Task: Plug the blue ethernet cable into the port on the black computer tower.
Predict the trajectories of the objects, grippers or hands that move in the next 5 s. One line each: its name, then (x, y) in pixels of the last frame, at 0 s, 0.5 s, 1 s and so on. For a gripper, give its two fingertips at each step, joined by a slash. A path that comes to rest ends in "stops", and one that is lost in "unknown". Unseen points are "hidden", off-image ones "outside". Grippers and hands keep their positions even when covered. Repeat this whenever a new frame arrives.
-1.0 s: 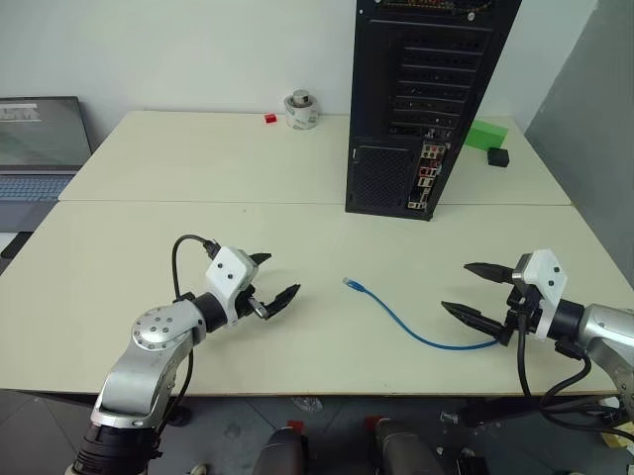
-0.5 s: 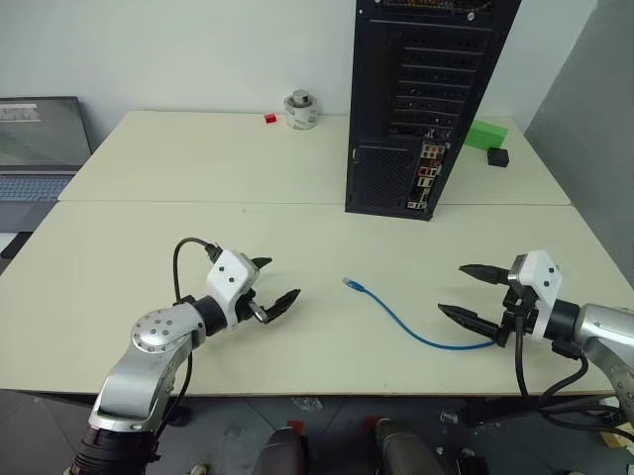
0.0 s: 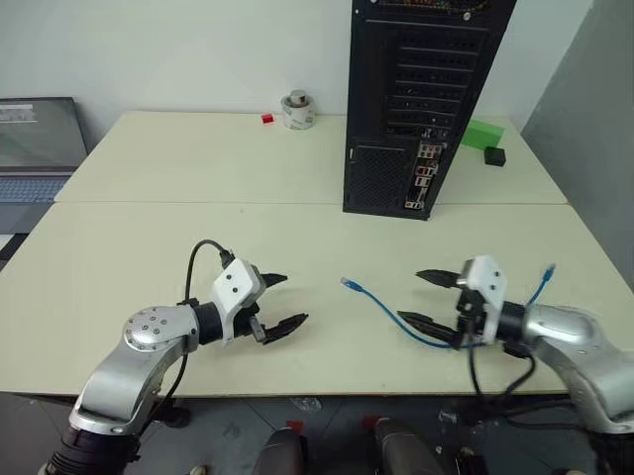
blue ethernet cable: (455, 321) (455, 321) (455, 321) (455, 316) (455, 318) (456, 319) (455, 317) (453, 312) (452, 308) stops
left gripper: (288, 277)/(308, 315) (289, 273)/(310, 311) (288, 274)/(310, 310) (319, 273)/(334, 312) (332, 285)/(340, 316) (341, 297)/(344, 313) (343, 301)/(343, 308) (340, 294)/(340, 300) (342, 283)/(341, 290) (343, 272)/(343, 280) (344, 284)/(344, 272)
right gripper: (415, 273)/(396, 312) (371, 277)/(352, 310) (364, 287)/(362, 293) (361, 286)/(361, 290) (360, 299)/(360, 303) (359, 303)/(359, 308) (368, 290)/(368, 309) (375, 271)/(373, 305) (363, 271)/(360, 294) (350, 270)/(346, 282) (345, 275)/(344, 280)

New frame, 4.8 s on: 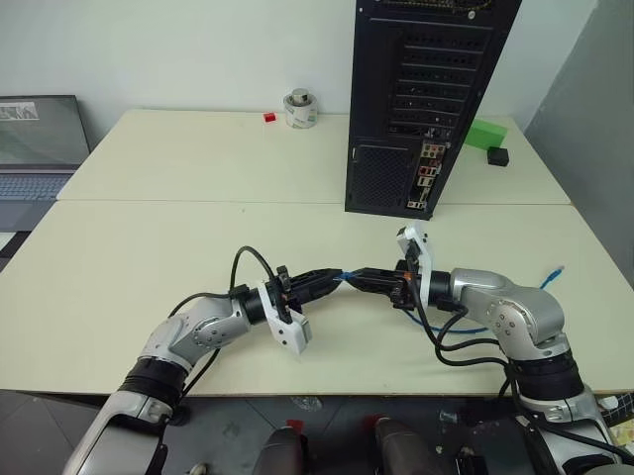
blue ethernet cable: (451, 305) (450, 306) (461, 292) (469, 278) (472, 273) (474, 271) (474, 268) (473, 268) (472, 268) (469, 267) (464, 265)
left gripper: (343, 277)/(343, 271) (346, 294)/(345, 274) (320, 236)/(340, 249) (327, 212)/(356, 238) (336, 209)/(362, 237) (332, 208)/(357, 237) (332, 209)/(354, 238) (332, 208)/(354, 238) (331, 208)/(352, 238) stops
right gripper: (346, 273)/(345, 279) (344, 277)/(343, 282) (373, 235)/(372, 240) (403, 196)/(400, 199) (420, 177)/(416, 180) (424, 174)/(420, 177) (424, 172)/(420, 175) (424, 172)/(420, 175) (423, 172)/(419, 175) (421, 171)/(417, 174) (416, 171)/(412, 174)

